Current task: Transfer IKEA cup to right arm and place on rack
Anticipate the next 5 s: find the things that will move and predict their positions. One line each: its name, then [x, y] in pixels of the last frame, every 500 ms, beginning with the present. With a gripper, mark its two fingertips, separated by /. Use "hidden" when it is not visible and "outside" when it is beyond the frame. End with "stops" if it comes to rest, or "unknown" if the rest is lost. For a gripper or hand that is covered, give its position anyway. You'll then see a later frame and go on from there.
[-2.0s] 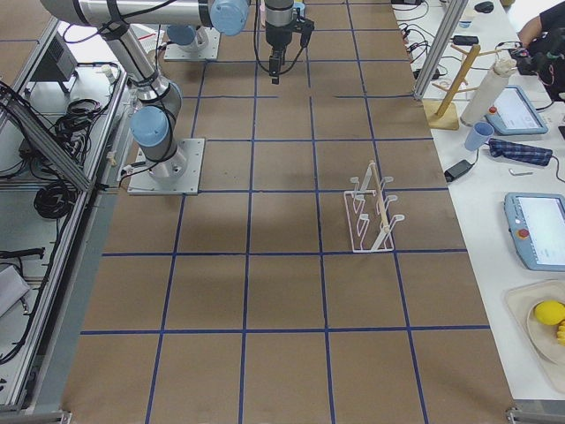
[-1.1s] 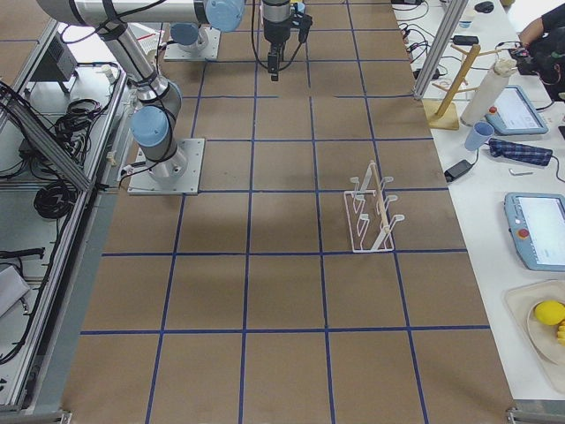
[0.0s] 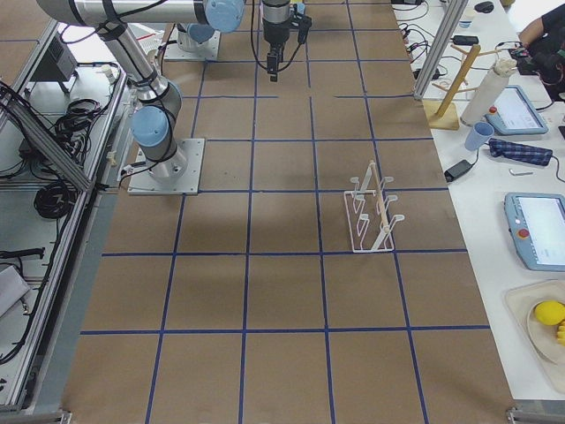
robot's left gripper: outside outside/[308, 3] [308, 0]/[303, 7] [306, 1]/[302, 8] [305, 2]/[302, 9] [302, 5]/[300, 11] [301, 4]/[300, 9] [300, 8]/[299, 8] outside outside outside
robot's right gripper: [280, 64]/[274, 81] [280, 64]/[274, 82] [280, 62]/[274, 80] [277, 27]/[273, 52] outside/[273, 28] outside/[275, 10] outside/[282, 3] outside stops

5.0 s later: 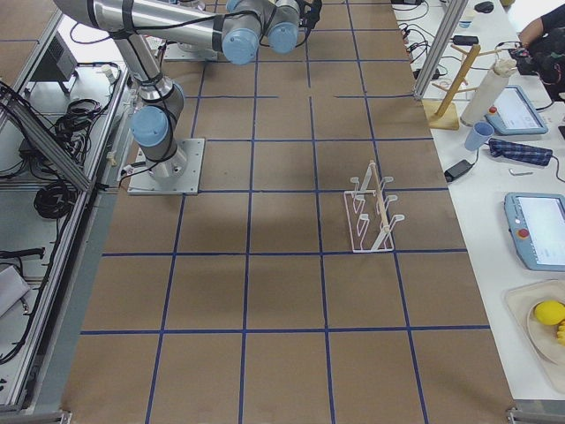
robot's right gripper: outside outside outside outside outside outside outside outside outside outside/[293, 4] [295, 17]/[288, 37]

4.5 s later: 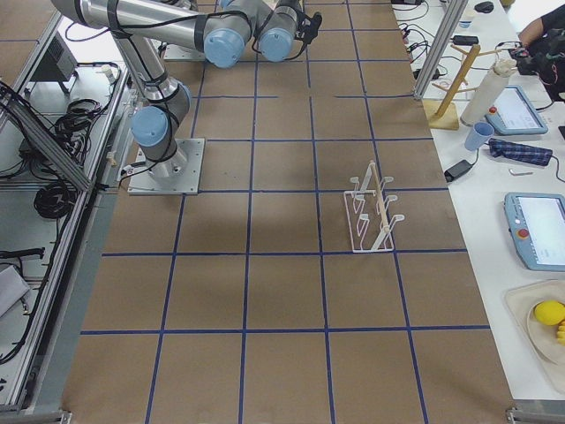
light blue cup: hidden hidden hidden [301, 105] [323, 136] [338, 154] [347, 165] [350, 171] [354, 177] [353, 180] [352, 183]
robot's left gripper: outside outside [285, 7]/outside [293, 10]/[297, 11] outside outside outside stops
robot's right gripper: outside/[293, 3] [295, 15]/[288, 35] [294, 57]/[290, 76] [302, 90]/[302, 106] [327, 120]/[331, 135] [345, 142]/[349, 157] [352, 151]/[357, 166] [355, 156]/[360, 171] [357, 162]/[361, 177] [357, 167]/[362, 182] [355, 171]/[359, 187]

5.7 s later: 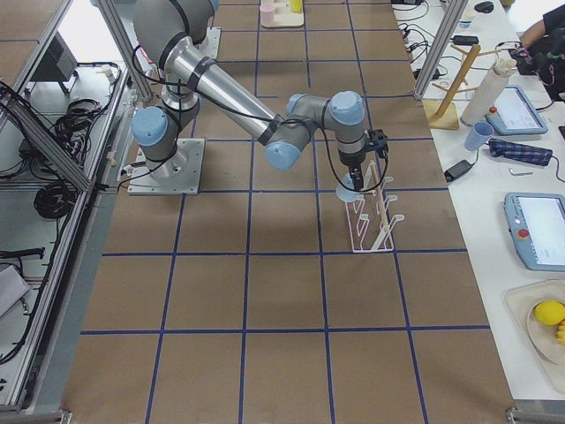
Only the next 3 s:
robot's right gripper: [354, 174]/[358, 190] [350, 166]/[355, 189] [323, 129]/[324, 152] [303, 91]/[302, 112] [290, 68]/[291, 87] [282, 59]/[282, 78] [276, 61]/[276, 79]

